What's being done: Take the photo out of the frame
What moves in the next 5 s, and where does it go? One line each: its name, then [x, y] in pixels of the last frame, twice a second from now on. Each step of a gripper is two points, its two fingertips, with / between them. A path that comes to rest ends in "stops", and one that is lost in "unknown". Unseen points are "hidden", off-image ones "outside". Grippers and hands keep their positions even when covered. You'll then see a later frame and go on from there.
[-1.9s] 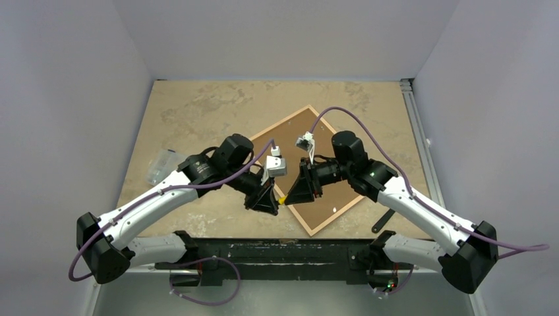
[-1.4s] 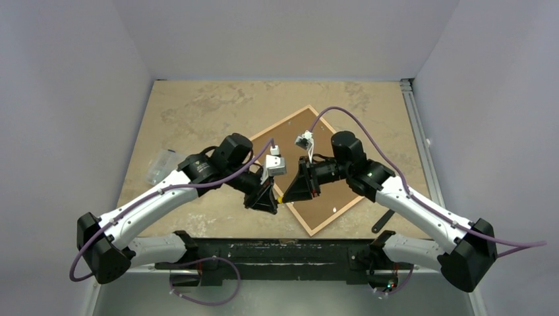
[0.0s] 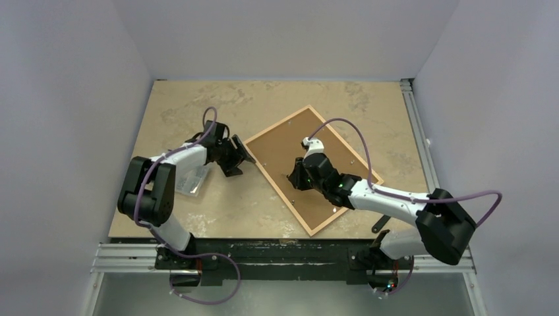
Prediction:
wooden picture frame with photo: [312, 166] [312, 166] [311, 165] [307, 162] [307, 161] [307, 161] [307, 161] [307, 161] [306, 161] [305, 159] [303, 157]
yellow screwdriver: [294, 180] [281, 172] [274, 168] [270, 161] [267, 152] [274, 163] [273, 162] [272, 161] [270, 162] [267, 160] [264, 154]
robot's left gripper: [243, 172]/[254, 161] [246, 166]/[254, 158] [247, 165]/[253, 160] [245, 166]/[251, 161] [244, 173]/[256, 165] [254, 176]/[260, 170] [246, 177]/[254, 171] [250, 170]/[257, 165] [249, 153]/[254, 149] [246, 159]/[252, 154] [246, 159]/[253, 154]
robot's right gripper: [290, 178]/[294, 177] [275, 170]/[279, 169] [271, 169]/[275, 168] [266, 159]/[270, 158] [263, 146]/[267, 145] [271, 165]/[275, 163] [270, 158]/[274, 157] [269, 160]/[273, 159] [268, 164]/[272, 162] [266, 160]/[270, 159] [262, 155]/[266, 154]

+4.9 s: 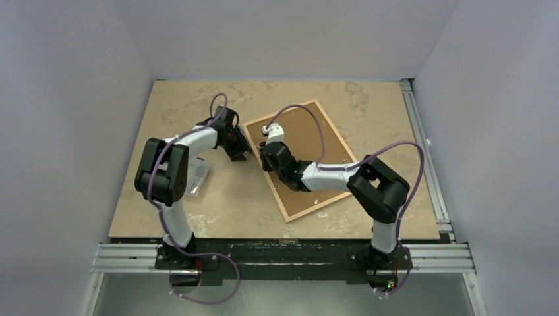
robot's left gripper: [246, 159]/[253, 154] [243, 156]/[255, 146] [245, 138]/[253, 132] [246, 141]/[251, 137] [246, 138]/[249, 137] [246, 138]/[249, 136] [246, 139]/[248, 138] [246, 140]/[248, 138] [246, 140]/[248, 138] [243, 145]/[250, 141] [251, 169]/[266, 162]
robot's right gripper: [263, 156]/[267, 155] [262, 155]/[266, 154] [262, 155]/[266, 154] [262, 154]/[266, 153] [259, 151]/[263, 150] [265, 151]/[269, 150] [261, 153]/[266, 152] [258, 151]/[262, 150] [257, 147]/[261, 146] [266, 141]/[271, 140] [291, 179]/[295, 177]

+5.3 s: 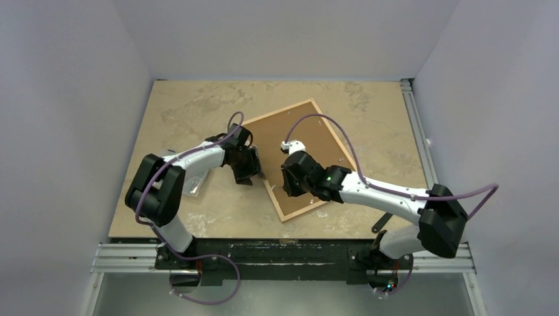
robot's left gripper: [253, 183]/[265, 178] [258, 178]/[264, 175] [261, 177]/[264, 175] [261, 177]/[264, 176] [261, 177]/[264, 176] [262, 176]/[264, 175] [253, 187]/[267, 181] [265, 210]/[282, 206] [272, 201]/[280, 200] [270, 195]/[277, 197] [252, 177]/[257, 180]
robot's right gripper: [286, 188]/[290, 186] [273, 184]/[278, 182] [274, 184]/[278, 181] [274, 185]/[278, 183] [274, 186]/[278, 184] [288, 188]/[292, 185] [318, 179]/[323, 177] [330, 191]/[335, 190] [331, 193]/[336, 192] [336, 194]/[341, 193] [328, 199]/[332, 198]

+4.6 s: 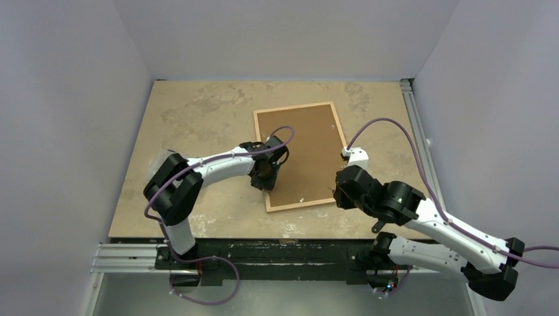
yellow screwdriver: [337, 193] [323, 200] [321, 199] [321, 198] [321, 198] [321, 198] [306, 200] [283, 194] [269, 185] [263, 180] [270, 163]
robot's left gripper: [263, 189]/[269, 191] [251, 167]/[254, 170] [247, 147]/[255, 153] [244, 177]/[265, 165] [257, 203]/[267, 183] [262, 197]/[265, 188] [244, 180]/[248, 177] [239, 169]/[243, 167] [244, 169]/[249, 167] stops
robot's right gripper: [336, 194]/[341, 194] [321, 201]/[326, 201] [318, 199]/[323, 198] [319, 198]/[323, 197] [319, 198]/[323, 197] [318, 198]/[323, 197] [308, 204]/[312, 203] [280, 198]/[284, 197] [269, 188]/[273, 186] [264, 185]/[268, 183] [268, 167]/[273, 165]

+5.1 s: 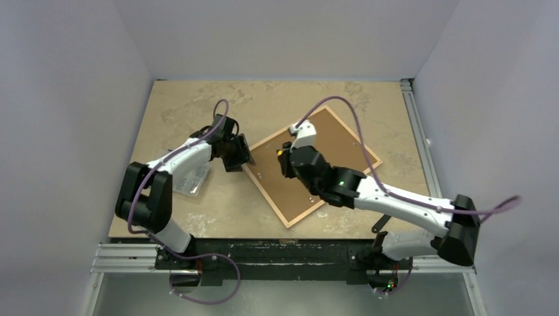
yellow screwdriver: [280, 155] hidden hidden [382, 188] [382, 188] [382, 189] [383, 190] hidden hidden hidden hidden
robot's left gripper: [243, 169]/[254, 164] [268, 142]/[283, 143] [271, 150]/[283, 152] [268, 147]/[280, 148] [269, 146]/[279, 147] [269, 148]/[281, 149] [289, 169]/[303, 178] [297, 206]/[310, 220] [303, 210]/[308, 215] stops
robot's right gripper: [281, 156]/[286, 155] [386, 162]/[391, 164] [396, 182]/[400, 184] [384, 188]/[388, 190] [379, 188]/[385, 192] [376, 186]/[388, 194] [357, 173]/[372, 181] [354, 179]/[369, 187] [359, 182]/[371, 190] [354, 177]/[372, 192] [336, 177]/[350, 191]

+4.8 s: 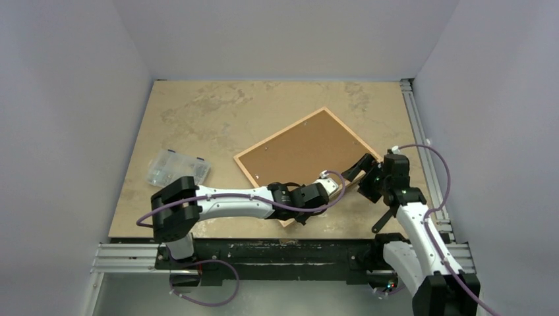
wooden picture frame with photo: [307, 162] [307, 162] [309, 154] [324, 130] [357, 94] [325, 104] [306, 139] [316, 137] [323, 137] [326, 139] [331, 130]
robot's left gripper: [304, 211]/[306, 212] [307, 208]/[309, 210] [310, 205]/[311, 207] [265, 147]/[282, 158] [216, 141]/[236, 149] [189, 141]/[210, 145] [181, 141]/[202, 143] [184, 141]/[206, 143] [189, 140]/[210, 142] [193, 140]/[214, 142] [195, 140]/[215, 142]
robot's right gripper: [341, 174]/[357, 189] [332, 178]/[341, 188] [326, 172]/[328, 175] [339, 138]/[343, 141] [364, 104]/[371, 104] [325, 115]/[330, 111] [299, 149]/[300, 146] [306, 156]/[307, 152] [307, 161]/[310, 152] [304, 165]/[314, 152] [306, 153]/[315, 142]

